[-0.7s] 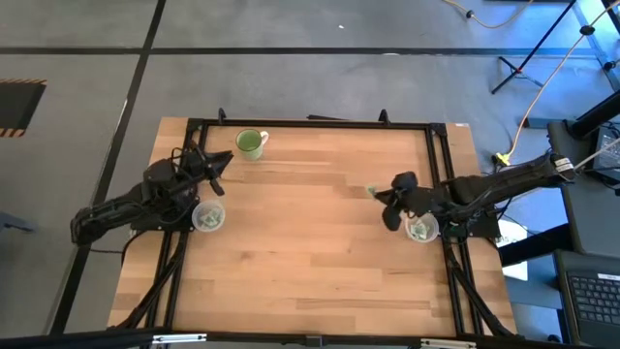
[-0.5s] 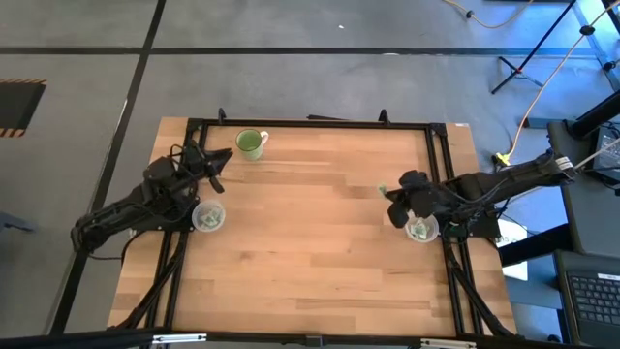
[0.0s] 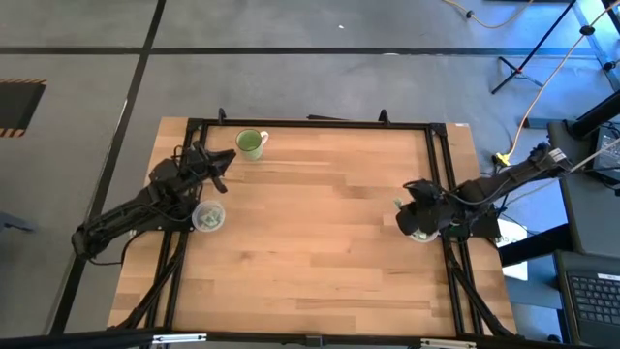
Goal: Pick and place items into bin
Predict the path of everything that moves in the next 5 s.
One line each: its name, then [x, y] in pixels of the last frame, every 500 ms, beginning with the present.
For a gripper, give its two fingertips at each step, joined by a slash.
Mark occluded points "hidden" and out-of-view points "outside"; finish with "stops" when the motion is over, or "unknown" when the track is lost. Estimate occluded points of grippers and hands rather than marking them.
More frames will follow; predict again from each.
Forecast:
small pale green piece: [398, 203] hidden hidden hidden hidden hidden hidden [419, 229] stops
robot's right gripper: [400, 209]/[400, 208] [416, 224]/[417, 224] [417, 230]/[419, 229] [414, 229]/[422, 226] [397, 190]/[404, 185] [392, 199]/[395, 191] [408, 201]/[407, 192] [410, 202]/[409, 192] [401, 211]/[400, 201] [397, 198]/[397, 187] [395, 197]/[395, 187]

